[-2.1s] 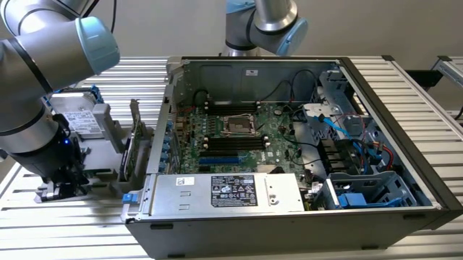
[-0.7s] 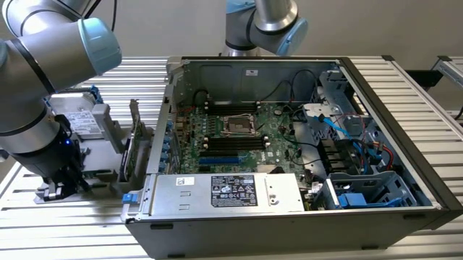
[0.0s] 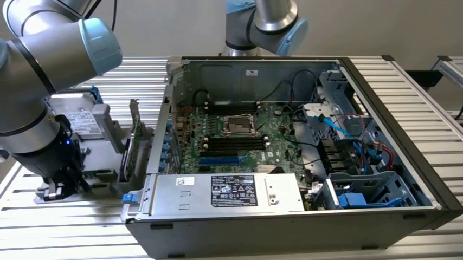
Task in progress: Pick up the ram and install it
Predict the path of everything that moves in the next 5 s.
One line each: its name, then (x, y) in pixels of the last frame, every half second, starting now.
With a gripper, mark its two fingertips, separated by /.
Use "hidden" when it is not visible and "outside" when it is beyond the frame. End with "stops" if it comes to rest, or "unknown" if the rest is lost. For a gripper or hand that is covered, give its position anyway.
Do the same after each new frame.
green RAM stick: (75, 188) (75, 188) (75, 188) (75, 187) (75, 187) (75, 186) (74, 185) (73, 184) (72, 182) (68, 179) (64, 177)
gripper: (83, 188)/(82, 189) (83, 188)/(83, 189) (83, 188)/(83, 189) (84, 188)/(83, 189) (83, 187)/(83, 189) (83, 186)/(82, 188) (82, 185)/(81, 186) (80, 183)/(80, 184) (79, 180)/(78, 182) (76, 178)/(76, 179) (74, 174)/(74, 176)

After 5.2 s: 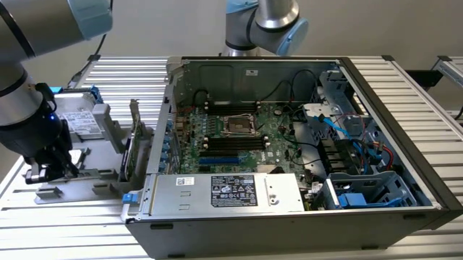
green RAM stick: (63, 175) (60, 171) (56, 166) (56, 160) (59, 154) (62, 148) (69, 142) (76, 136) (83, 131) (93, 128) (104, 125)
gripper: (73, 173)/(73, 175) (71, 169)/(70, 170) (68, 163)/(67, 165) (67, 157)/(67, 159) (70, 151)/(70, 153) (76, 145)/(75, 147) (82, 139)/(82, 141) (90, 134)/(90, 136) (96, 129)/(96, 130) (105, 124)/(104, 126) (115, 121)/(115, 123)

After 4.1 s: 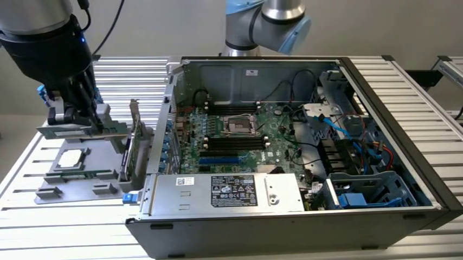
green RAM stick: (84, 130) (95, 127) (106, 125) (117, 122) (130, 120) (143, 118) (156, 117) (171, 115) (185, 113) (197, 111) (210, 108)
gripper: (98, 127)/(97, 129) (107, 123)/(106, 125) (117, 121)/(117, 122) (130, 118)/(130, 120) (143, 117)/(143, 118) (156, 115)/(156, 117) (170, 114)/(170, 115) (183, 112)/(183, 114) (197, 111)/(197, 113) (210, 109)/(210, 111) (222, 106)/(222, 108)

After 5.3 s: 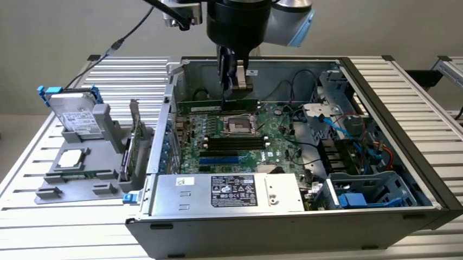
green RAM stick: (218, 107) (224, 102) (229, 98) (233, 96) (236, 95) (238, 95) (238, 93) (239, 91) stops
gripper: (228, 104)/(228, 105) (236, 100)/(237, 101) (239, 95)/(239, 96) (242, 93)/(243, 94) (245, 93)/(245, 94) (247, 92)/(247, 94) (247, 90)/(248, 92) (247, 89)/(248, 90) stops

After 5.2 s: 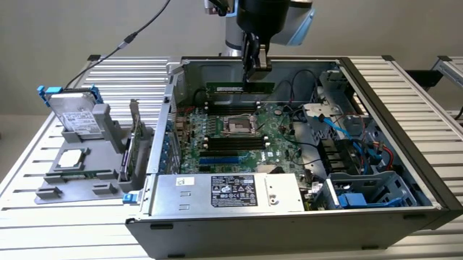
green RAM stick: (240, 88) (240, 90) (240, 91) (240, 93) (240, 97) (240, 101) (239, 105) (239, 108) (239, 111) (238, 115) (238, 117)
gripper: (248, 86)/(249, 87) (248, 86)/(249, 87) (249, 87)/(249, 89) (248, 91)/(248, 92) (248, 95)/(248, 96) (247, 98)/(248, 100) (247, 102)/(247, 104) (246, 106)/(247, 107) (246, 109)/(246, 111) (246, 112)/(246, 114) (245, 116)/(246, 117)

